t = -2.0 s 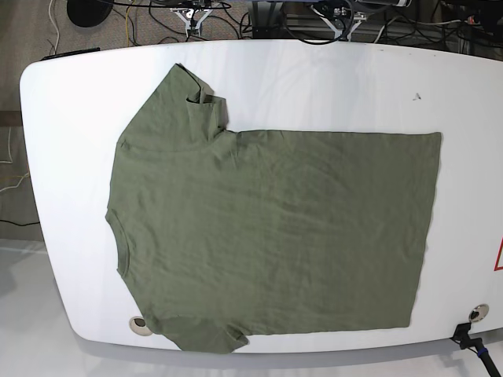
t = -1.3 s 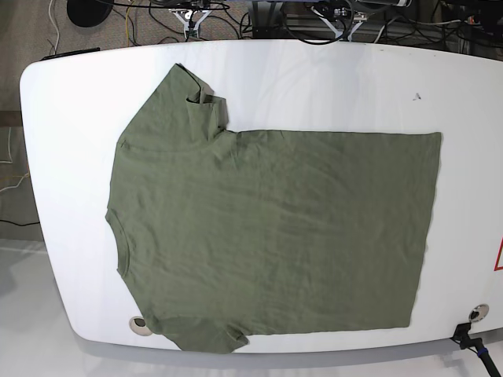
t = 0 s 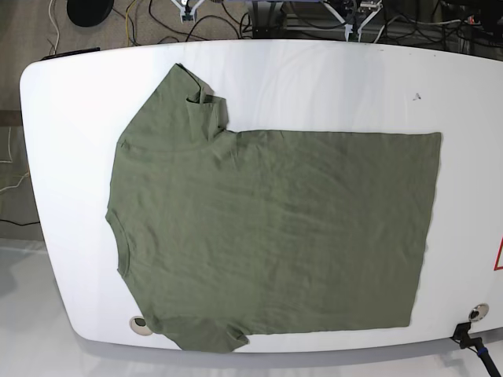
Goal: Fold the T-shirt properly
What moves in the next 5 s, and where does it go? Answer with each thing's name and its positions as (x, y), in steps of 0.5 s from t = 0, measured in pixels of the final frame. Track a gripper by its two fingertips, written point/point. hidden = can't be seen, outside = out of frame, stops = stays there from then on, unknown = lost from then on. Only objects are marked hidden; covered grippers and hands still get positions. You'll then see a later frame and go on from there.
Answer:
robot's left gripper: (346, 17)/(346, 17) (354, 20)/(354, 20) (378, 8)/(378, 8) (399, 33)/(399, 33) (427, 79)/(420, 78) (429, 117)/(413, 114) (434, 144)/(413, 139) (455, 130)/(436, 128) (476, 114)/(459, 118) (462, 130)/(446, 134) (460, 130)/(445, 134)
robot's right gripper: outside outside outside outside (150, 75)/(140, 75) (153, 101)/(132, 102) (148, 110)/(127, 111) (124, 112)/(104, 112) (137, 107)/(119, 109) (139, 110)/(121, 111) (141, 111)/(123, 112)

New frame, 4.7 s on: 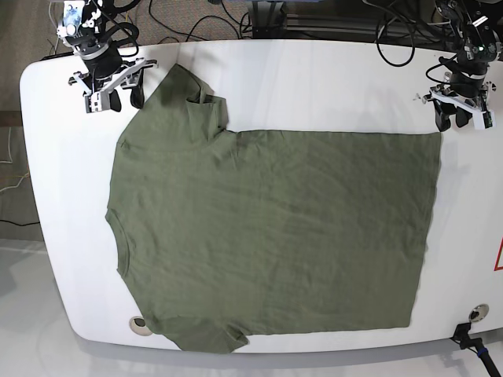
robot's left gripper: (461, 130)/(446, 133) (460, 132)/(444, 136) (459, 134)/(444, 138) (457, 134)/(442, 137) (447, 135)/(432, 137) (438, 140)/(422, 142) (439, 142)/(424, 144) (442, 141)/(428, 143) (444, 146)/(430, 149) (435, 156)/(425, 158) (429, 156)/(429, 156)
robot's right gripper: (140, 109)/(122, 111) (146, 106)/(127, 109) (153, 89)/(134, 93) (153, 82)/(134, 86) (155, 89)/(136, 94) (155, 100)/(136, 105) (156, 108)/(136, 113) (157, 107)/(138, 112) (159, 105)/(139, 110) (159, 105)/(140, 110) (160, 101)/(141, 105)

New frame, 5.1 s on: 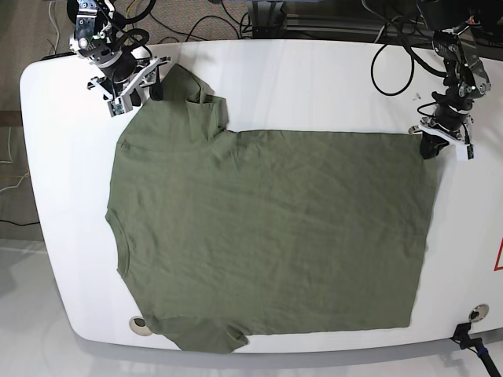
olive green T-shirt: (263, 223) (263, 223) (263, 223) (263, 222) (263, 204) (264, 186) (268, 183) (273, 188) (273, 195) (270, 206) (269, 212)
robot's left gripper: (429, 157)/(429, 157) (429, 156)/(429, 156) (428, 155)/(428, 155) (429, 155)/(428, 155) (425, 144)/(425, 144) (432, 108)/(431, 108) (465, 95)/(465, 95) (464, 124)/(463, 124) (463, 136)/(463, 136) (454, 178)/(453, 178) (444, 200)/(444, 201)
robot's right gripper: (159, 102)/(141, 105) (153, 105)/(135, 108) (149, 115)/(137, 116) (142, 123)/(142, 123) (120, 107)/(120, 107) (115, 88)/(114, 88) (118, 90)/(117, 91) (119, 124)/(118, 124) (119, 141)/(118, 141) (119, 174)/(118, 174) (120, 203)/(120, 203)

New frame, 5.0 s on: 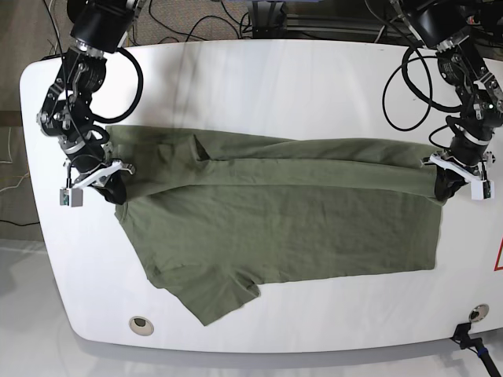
olive green T-shirt: (269, 212) (268, 214) (268, 215) (268, 215) (268, 215) (268, 215) (268, 215) (268, 215) (268, 213) (269, 208) (267, 166)
robot's left gripper: (444, 200)/(444, 201) (445, 207)/(433, 208) (448, 209)/(436, 211) (444, 191)/(429, 189) (436, 174)/(420, 171) (447, 169)/(432, 167) (447, 164)/(433, 164) (454, 156)/(431, 157) (437, 161)/(428, 162) (433, 153)/(432, 153) (415, 102)/(414, 101)
robot's right gripper: (120, 203)/(120, 203) (122, 212)/(122, 212) (126, 215)/(103, 209) (122, 165)/(94, 167) (126, 143)/(101, 143) (116, 148)/(115, 148) (116, 147)/(115, 147) (116, 147)/(115, 147) (116, 147)/(115, 147) (116, 141)/(115, 141) (128, 88)/(126, 88)

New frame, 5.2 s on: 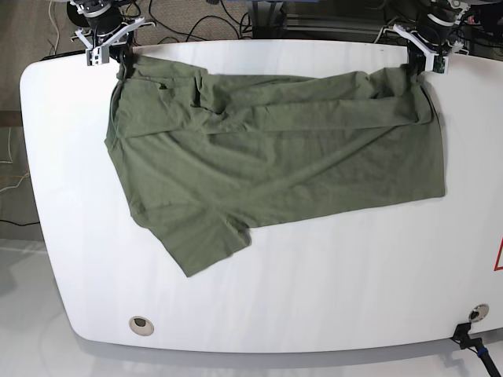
robot's left gripper: (414, 79)/(413, 79) (432, 90)/(431, 89) (436, 93)/(435, 92) (457, 102)/(432, 97) (471, 151)/(444, 148) (471, 187)/(447, 188) (467, 209)/(445, 211) (471, 203)/(450, 206) (475, 204)/(455, 208) (461, 198)/(442, 203) (438, 206)/(420, 209)
robot's right gripper: (128, 65)/(126, 66) (112, 76)/(111, 76) (112, 76)/(110, 76) (108, 84)/(92, 84) (109, 132)/(92, 134) (126, 193)/(110, 193) (143, 228)/(129, 227) (157, 223)/(143, 222) (151, 218)/(150, 218) stops

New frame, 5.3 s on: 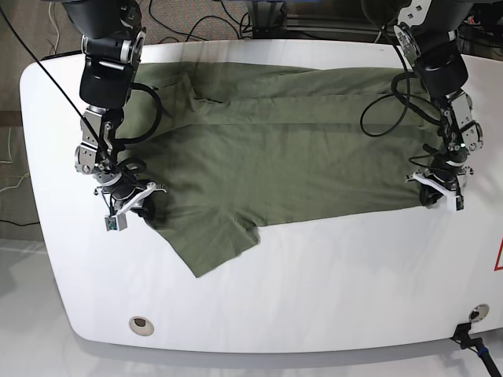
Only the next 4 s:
olive green T-shirt: (268, 147) (267, 146) (267, 132) (271, 112) (269, 105) (268, 99) (258, 99) (255, 99) (256, 104)
robot's left gripper: (429, 206)/(428, 207) (438, 204)/(437, 204) (439, 184)/(438, 184) (459, 159)/(458, 159) (455, 124)/(453, 124) (461, 116)/(435, 111) (466, 139)/(435, 133) (410, 127)/(387, 120) (371, 111)/(370, 111)
robot's right gripper: (150, 218)/(149, 218) (141, 227)/(140, 227) (109, 191)/(108, 191) (109, 140)/(108, 140) (117, 110)/(116, 111) (124, 96)/(110, 99) (109, 106)/(95, 110) (137, 117)/(126, 120) (142, 109)/(141, 109)

